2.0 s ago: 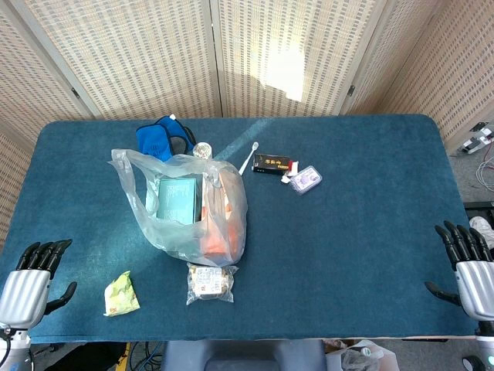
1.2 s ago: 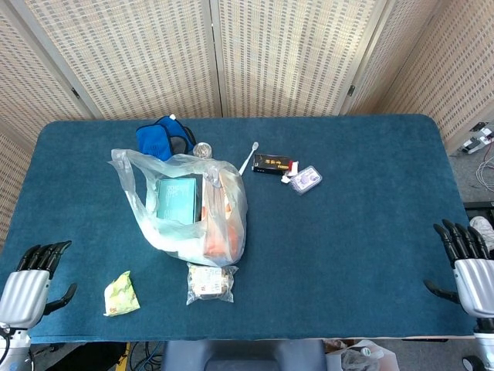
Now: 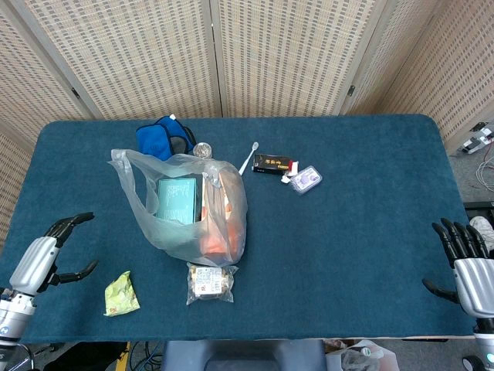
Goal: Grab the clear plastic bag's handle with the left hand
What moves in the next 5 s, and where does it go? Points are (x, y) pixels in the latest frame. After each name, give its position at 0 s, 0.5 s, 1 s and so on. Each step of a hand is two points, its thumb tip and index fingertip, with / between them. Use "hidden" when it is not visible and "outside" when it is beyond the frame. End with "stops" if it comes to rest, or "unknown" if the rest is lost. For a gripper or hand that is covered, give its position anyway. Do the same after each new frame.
left robot hand: (96, 261)/(93, 216) (111, 254)/(112, 208) (124, 240)/(127, 195) (135, 226)/(140, 186) (126, 201)/(138, 178) (109, 184)/(128, 167) (107, 176)/(133, 166) (121, 166)/(152, 164) (125, 160)/(161, 159) (130, 161)/(168, 162) (135, 166)/(170, 170)
right robot hand: (423, 280)/(433, 224) (392, 260)/(392, 203) (316, 226)/(298, 175) (268, 207)/(236, 158) (263, 202)/(230, 152) (263, 200)/(230, 150) (262, 199)/(230, 150) (256, 198)/(223, 148) (246, 194)/(211, 145) (229, 189)/(190, 145) (198, 185)/(154, 147)

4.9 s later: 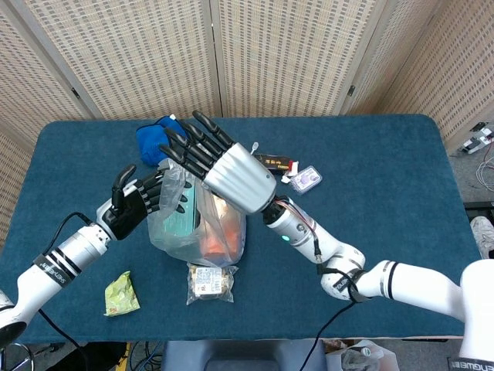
clear plastic bag with boxes: (197, 213) (198, 214) (198, 215) (202, 213) (202, 212) (201, 212) (202, 213) (202, 213) (203, 214) (205, 220) (206, 222)
left robot hand: (134, 165)/(170, 169) (140, 169)/(172, 175) (145, 171)/(176, 179) (153, 169)/(182, 177) (143, 163)/(171, 171) (142, 167)/(168, 175) (154, 172)/(178, 181) (154, 164)/(179, 173) (157, 165)/(184, 173) (161, 170)/(192, 177) (163, 172)/(196, 177)
right robot hand: (203, 185)/(160, 147) (179, 185)/(130, 145) (174, 184)/(123, 143) (174, 184)/(119, 140) (177, 186)/(121, 140) (180, 192)/(125, 139) (179, 190)/(124, 137) (182, 189)/(127, 135) (177, 190)/(123, 138) (169, 193)/(111, 140) (162, 198)/(104, 147)

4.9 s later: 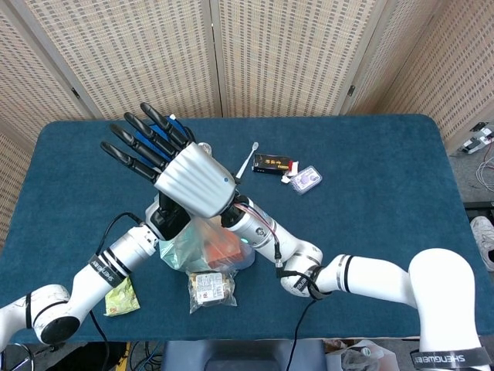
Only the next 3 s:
clear plastic bag with boxes: (206, 222) (208, 220) (207, 219) (205, 219) (191, 219) (182, 217) (178, 215)
left robot hand: (164, 173)/(197, 179) (160, 166)/(194, 170) (154, 158)/(195, 161) (153, 164)/(196, 159) (163, 216)/(189, 177) (147, 209)/(174, 169) (142, 205)/(171, 164)
right robot hand: (160, 196)/(101, 145) (170, 203)/(115, 156) (214, 200)/(164, 153) (265, 197)/(222, 150) (335, 202)/(305, 153) (381, 237)/(363, 187) (415, 274)/(411, 222)

